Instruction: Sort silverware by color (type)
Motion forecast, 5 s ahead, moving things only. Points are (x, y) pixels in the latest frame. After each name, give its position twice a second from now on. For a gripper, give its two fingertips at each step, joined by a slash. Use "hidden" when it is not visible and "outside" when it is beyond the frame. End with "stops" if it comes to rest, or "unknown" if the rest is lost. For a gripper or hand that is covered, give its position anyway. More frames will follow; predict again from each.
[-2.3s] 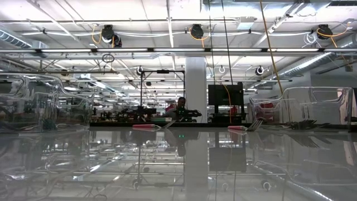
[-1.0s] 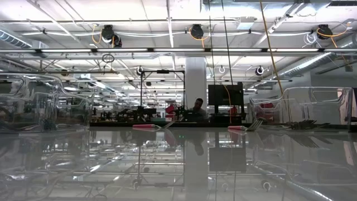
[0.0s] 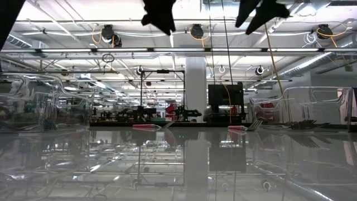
robot's left gripper: (170, 34)/(174, 30) (157, 52)/(160, 50) (139, 74)/(141, 71) (121, 66)/(125, 62) (141, 92)/(143, 90) (163, 102)/(164, 102) (159, 114)/(158, 115) (155, 125)/(152, 126) (164, 114)/(161, 116) (156, 124)/(154, 126) (153, 129)/(151, 129)
robot's right gripper: (240, 26)/(250, 34) (228, 38)/(236, 43) (228, 37)/(237, 44) (228, 42)/(237, 48) (225, 41)/(235, 47) (224, 39)/(234, 46) (224, 33)/(235, 42) (226, 30)/(237, 39) (228, 27)/(239, 37) (229, 28)/(240, 37) (231, 28)/(242, 37)

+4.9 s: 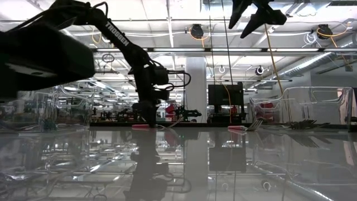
pink-handled fork: (155, 126) (149, 118) (150, 107) (151, 122) (151, 125) (151, 125) (151, 125) (158, 126) (160, 126) (162, 126) (164, 126)
robot's left gripper: (154, 128)/(152, 129) (148, 120)/(148, 120) (151, 106)/(150, 106) (151, 106)/(151, 106) (148, 112)/(149, 112) (146, 126)/(147, 126) (141, 127)/(142, 126) (145, 127)/(149, 127) (156, 117)/(165, 117) (156, 124)/(164, 124) (161, 136)/(164, 136)

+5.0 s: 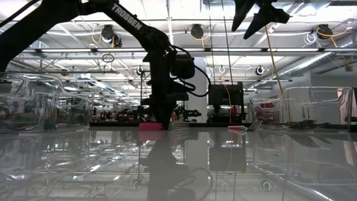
pink-handled fork: (164, 126) (176, 106) (200, 54) (223, 9) hidden hidden hidden hidden hidden hidden hidden
robot's left gripper: (161, 136)/(164, 136) (177, 111)/(178, 111) (200, 57)/(201, 56) (224, 13)/(225, 11) outside outside outside outside outside outside outside
robot's right gripper: (233, 31)/(244, 38) (239, 25)/(249, 33) outside/(262, 5) outside outside outside outside outside outside outside outside

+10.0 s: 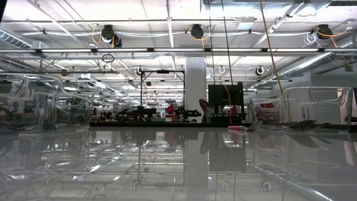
robot's right gripper: outside outside outside (222, 19)/(234, 25) (224, 70)/(236, 71) (220, 87)/(230, 87) (226, 105)/(237, 104) (231, 119)/(243, 117) (240, 130)/(252, 127) (234, 133)/(247, 132) (235, 134)/(244, 133)

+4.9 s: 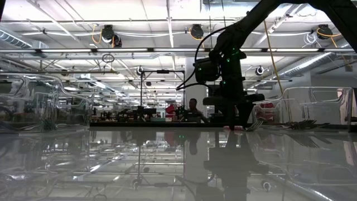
pink-handled fork: (243, 127) (239, 127) (239, 121) (230, 98) (214, 66) (197, 41) (186, 19) (184, 3) hidden hidden hidden
robot's left gripper: outside outside outside outside outside outside (168, 5)/outside outside outside outside outside
robot's right gripper: (234, 134)/(245, 132) (237, 134)/(241, 134) (239, 130)/(242, 130) (232, 105)/(235, 106) (211, 66)/(214, 68) (199, 43)/(201, 45) (186, 18)/(188, 21) outside outside outside outside

